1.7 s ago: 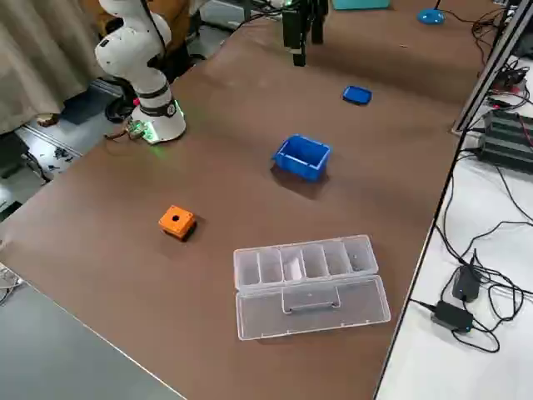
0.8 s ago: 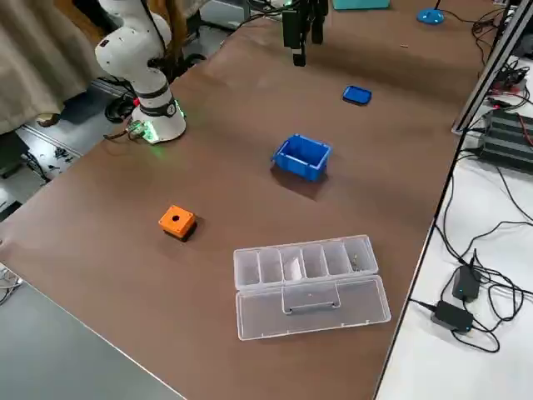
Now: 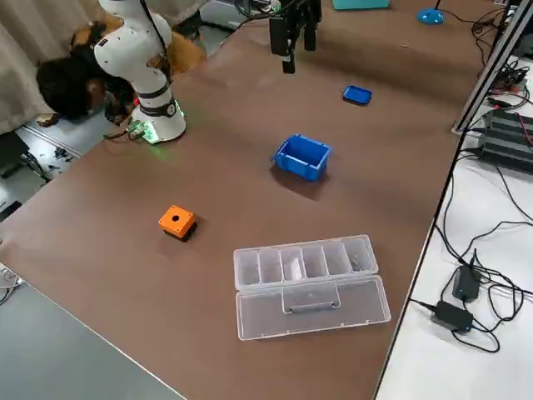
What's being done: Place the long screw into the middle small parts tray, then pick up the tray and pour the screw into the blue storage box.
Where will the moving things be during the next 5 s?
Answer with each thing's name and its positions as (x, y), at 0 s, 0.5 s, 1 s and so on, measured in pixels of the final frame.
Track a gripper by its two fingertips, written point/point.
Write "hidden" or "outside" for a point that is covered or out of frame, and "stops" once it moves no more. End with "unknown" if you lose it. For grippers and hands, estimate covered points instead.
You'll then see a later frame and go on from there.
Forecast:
left gripper: (289, 72)/(310, 50) (296, 74)/(315, 52) (303, 76)/(320, 53) (305, 76)/(321, 53) (305, 76)/(321, 53) (305, 76)/(322, 53) (305, 75)/(322, 53) (305, 75)/(322, 53) (305, 76)/(322, 53) (306, 75)/(322, 53) (309, 73)/(326, 50)
right gripper: outside outside (416, 25)/(419, 21) (413, 33)/(416, 28) (410, 43)/(411, 38) (407, 48)/(409, 43) (405, 51)/(407, 45) (405, 51)/(407, 46) (405, 49)/(407, 45) (405, 47)/(407, 43) (404, 38)/(406, 35)

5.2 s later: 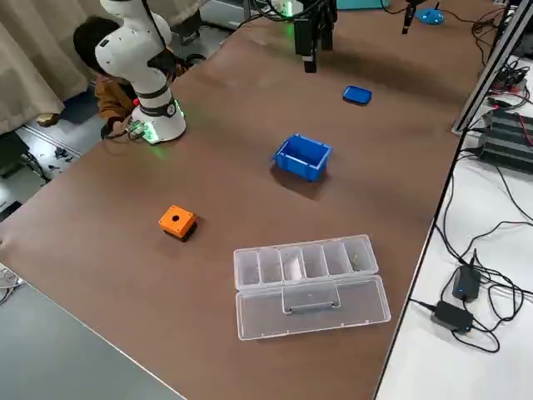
long screw: (404, 33) (385, 45) (365, 57) (361, 69) (361, 82) (361, 92) stops
left gripper: (311, 72)/(327, 49) (308, 66)/(325, 45) (305, 61)/(322, 40) (313, 61)/(328, 41) (325, 61)/(336, 44) (336, 65)/(345, 50) (346, 79)/(353, 68) (354, 91)/(359, 84) (355, 97)/(358, 90) (355, 103)/(357, 97) (352, 106)/(354, 101)
right gripper: (404, 34)/(406, 32) (385, 46)/(386, 44) (365, 58)/(367, 56) (361, 71)/(363, 68) (361, 83)/(363, 80) (365, 85)/(367, 81) (384, 45)/(386, 41) (399, 13)/(401, 8) outside outside outside

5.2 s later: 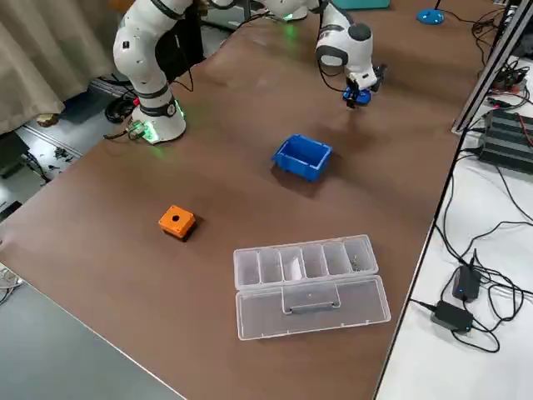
small blue parts tray: (357, 95) (357, 95) (357, 95) (357, 95) (357, 95) (357, 95) (358, 94) (360, 93) (362, 92) (369, 88) (376, 85)
left gripper: (351, 107)/(353, 102) (349, 107)/(352, 101) (348, 106)/(351, 100) (347, 106)/(350, 100) (347, 105)/(349, 100) (347, 104)/(349, 100) (347, 103)/(350, 99) (349, 102)/(351, 98) (351, 100)/(354, 97) (357, 96)/(360, 92) (363, 92)/(366, 88)

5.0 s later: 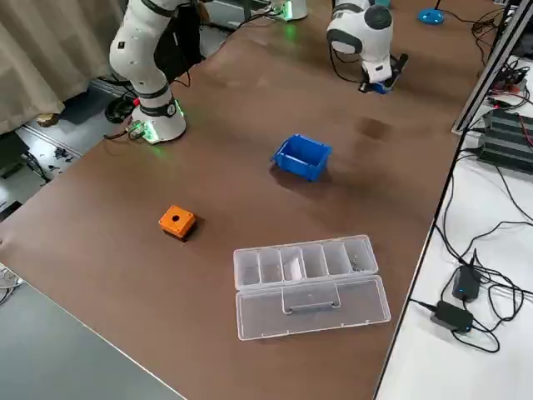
small blue parts tray: (376, 85) (354, 103) (333, 121) (322, 130) (313, 136) (309, 140) (307, 143) stops
left gripper: (363, 92)/(366, 88) (345, 115)/(348, 111) (327, 138)/(330, 135) (319, 143)/(322, 140) (314, 144)/(317, 141) (312, 145)/(314, 142) (310, 145)/(313, 143) (310, 145)/(313, 143) (312, 143)/(314, 142) (313, 140)/(315, 140) (311, 138)/(314, 138)

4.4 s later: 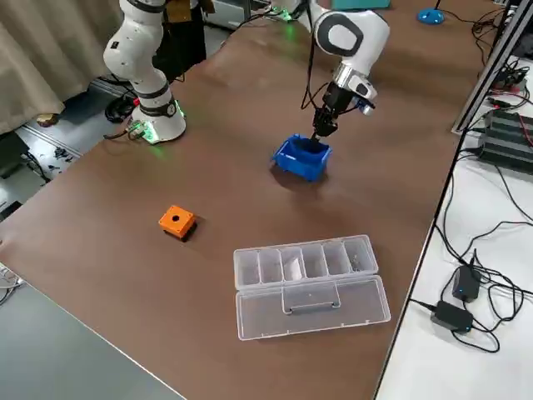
small blue parts tray: (306, 145) (306, 144) (306, 143) (305, 145) (306, 142) (312, 134) (330, 105) (347, 80) (363, 70) (365, 71) (363, 76)
left gripper: (313, 141)/(316, 141) (312, 138)/(314, 139) (310, 136)/(313, 136) (309, 137)/(312, 138) (310, 135)/(312, 135) (314, 127)/(316, 127) (329, 104)/(332, 102) (343, 84)/(346, 81) (353, 79)/(355, 75) (354, 80)/(356, 77) (352, 84)/(355, 80)

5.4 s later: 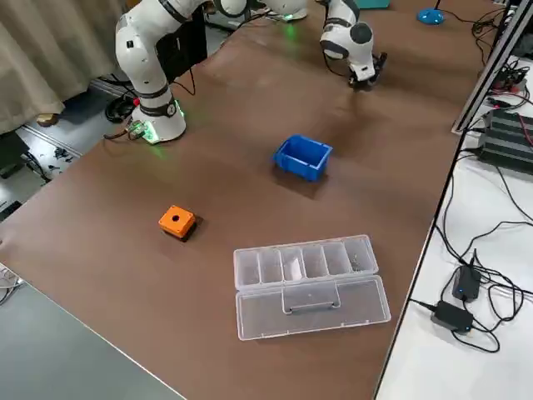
left gripper: (351, 87)/(354, 82) (355, 90)/(358, 83) (358, 93)/(362, 84) (359, 94)/(364, 83) (348, 86)/(354, 74) (338, 78)/(345, 65) (316, 73)/(329, 56) (295, 68)/(312, 47) (292, 69)/(311, 48) stops

